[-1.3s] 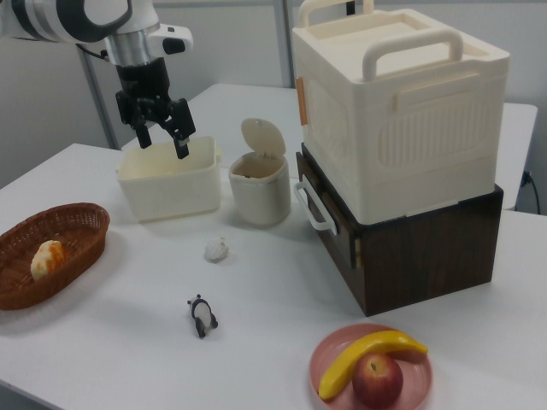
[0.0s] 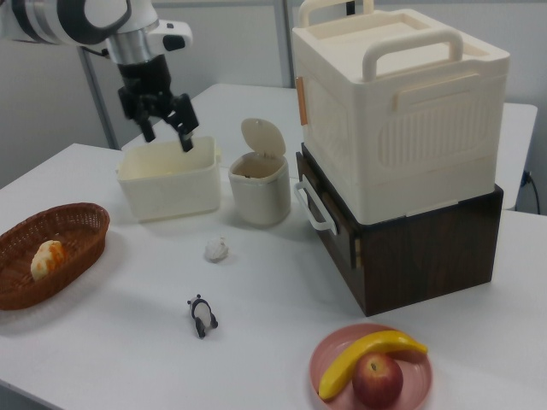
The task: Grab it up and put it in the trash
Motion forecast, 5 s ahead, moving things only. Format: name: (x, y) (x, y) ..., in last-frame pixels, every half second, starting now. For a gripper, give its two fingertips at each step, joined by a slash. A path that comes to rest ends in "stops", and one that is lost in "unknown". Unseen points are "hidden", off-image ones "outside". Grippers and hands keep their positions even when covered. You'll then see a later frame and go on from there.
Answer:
crumpled white paper ball: (216, 249) (216, 249) (216, 249) (216, 249) (216, 249) (216, 249) (217, 246) (218, 213) (223, 183) (238, 174) (253, 165)
gripper: (189, 149)/(154, 141) (203, 170)/(170, 163) (207, 204)/(179, 194) (223, 234)/(197, 222) (230, 246)/(204, 234) (233, 257)/(211, 247) (228, 251)/(224, 249) (232, 213)/(227, 211) (234, 177)/(231, 176) (256, 157)/(253, 156) (265, 160)/(261, 159)

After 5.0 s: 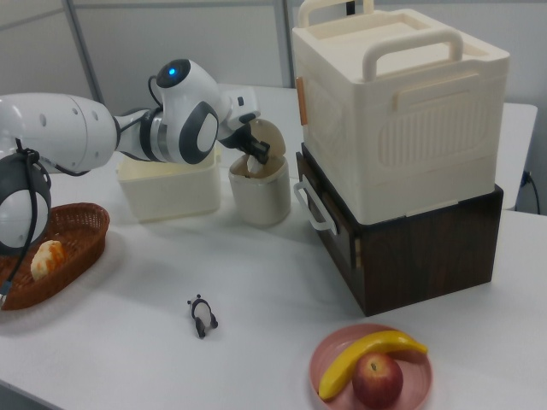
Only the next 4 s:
gripper: (266, 162)/(261, 160) (273, 161)/(251, 156) (274, 160)/(246, 152) (258, 157)/(230, 150) (232, 157)/(204, 152) (201, 153)/(173, 146) (184, 150)/(152, 141) (180, 151)/(147, 141) (178, 154)/(144, 143)

